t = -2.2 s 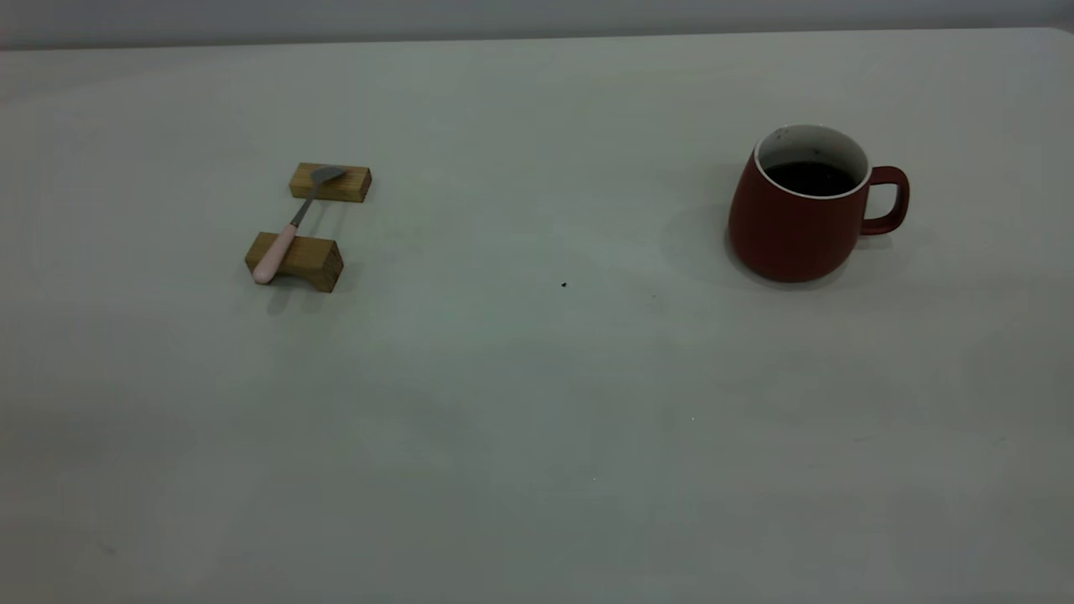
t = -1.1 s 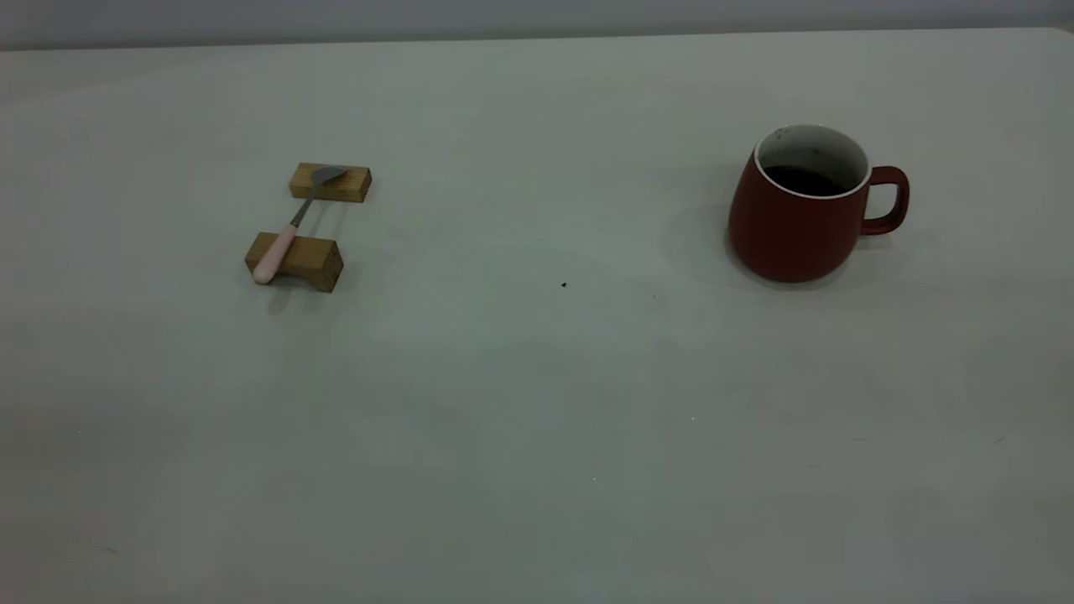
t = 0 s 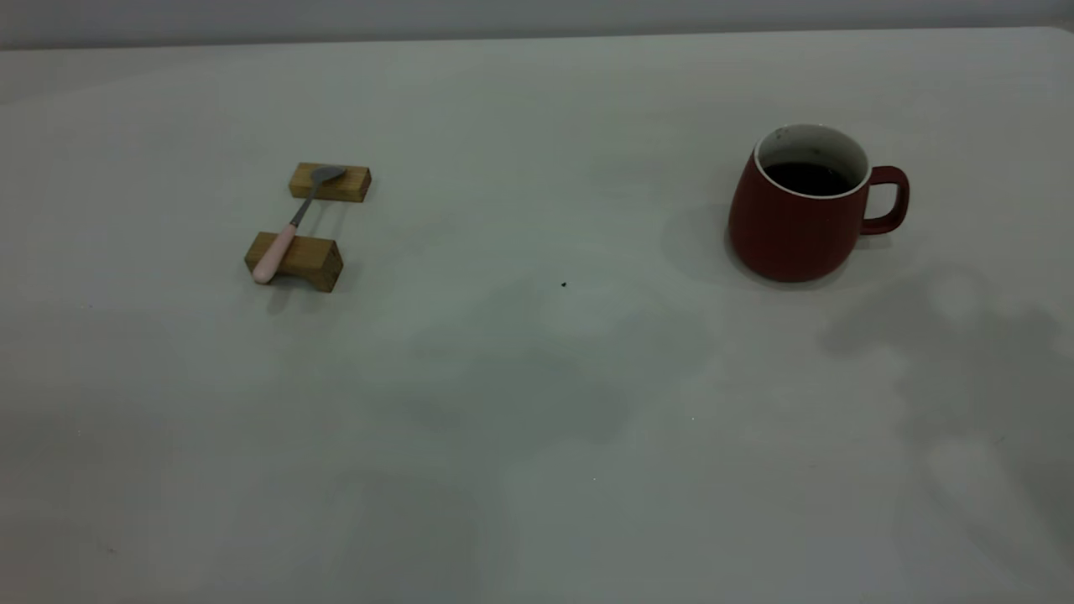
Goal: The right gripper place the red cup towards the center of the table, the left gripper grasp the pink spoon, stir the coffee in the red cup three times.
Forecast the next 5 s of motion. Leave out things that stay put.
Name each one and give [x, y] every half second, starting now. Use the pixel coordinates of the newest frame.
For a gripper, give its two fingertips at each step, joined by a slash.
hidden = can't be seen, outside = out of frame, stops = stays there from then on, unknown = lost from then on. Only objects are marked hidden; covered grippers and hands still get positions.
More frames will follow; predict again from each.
red cup: [807, 205] [807, 205] [807, 204] [773, 209] [672, 221] [572, 226] [560, 224] stops
robot's right gripper: outside [937, 177]/[954, 127] [904, 197]/[902, 137] [852, 233]/[846, 170] [730, 253]/[733, 189] [603, 248]/[627, 186] [578, 118]/[621, 66] outside outside outside outside

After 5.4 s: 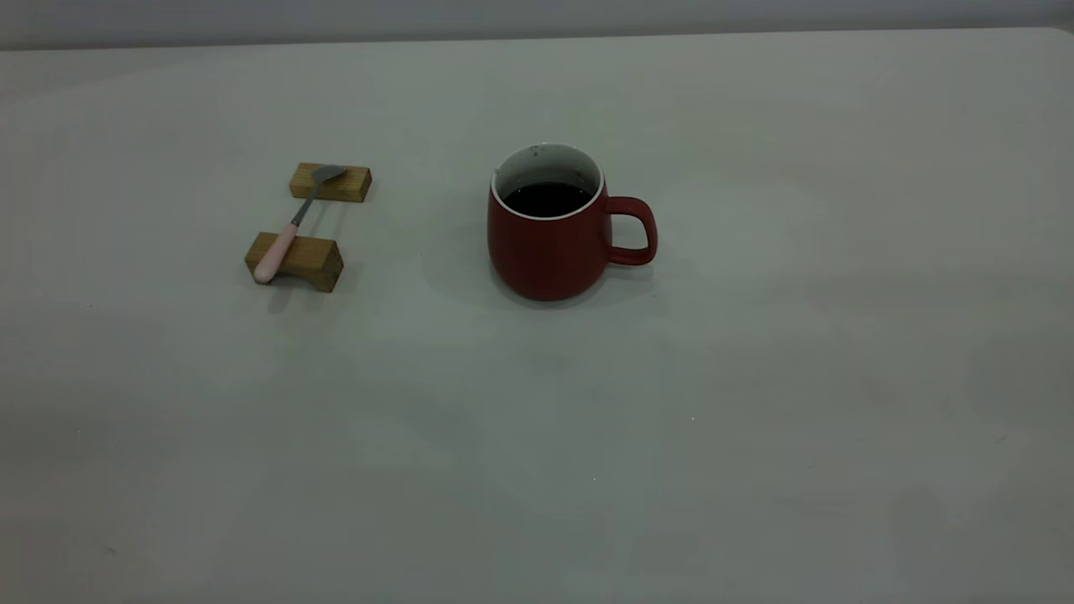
pink-handled spoon: [295, 225] [295, 225] [295, 225] [295, 225] [295, 225] [295, 225] [297, 224] [298, 222] [342, 104] [449, 78] [556, 85]
robot's left gripper: outside outside outside outside [152, 180]/[237, 179] [222, 247]/[296, 249] [243, 275]/[304, 277] [267, 273]/[286, 273] [320, 130]/[342, 116] outside [599, 4]/outside

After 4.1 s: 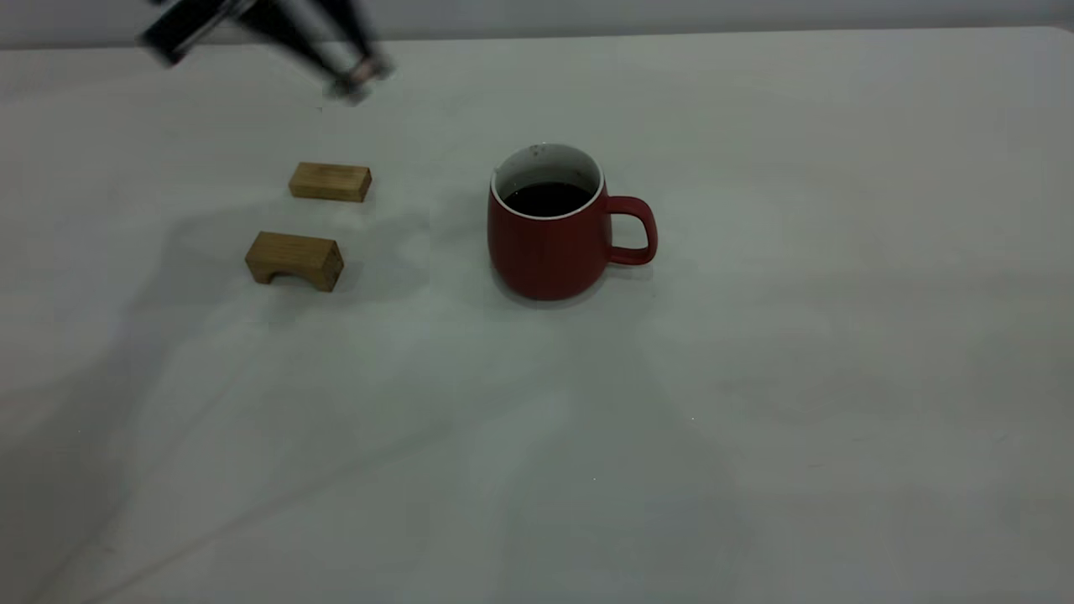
pink-handled spoon: [351, 81] [468, 78] [554, 103] [561, 170] [584, 172] [578, 161] [572, 150] [568, 152] [564, 168] [571, 175] [579, 180]
robot's left gripper: [361, 97]/[381, 79] outside [597, 34]/[600, 19] [589, 118]/[590, 101] [601, 133]/[604, 118] [610, 114]/[613, 98] [575, 115]/[579, 98] [574, 130]/[581, 115] [597, 126]/[603, 108] [587, 152]/[598, 126] [502, 94]/[539, 53]

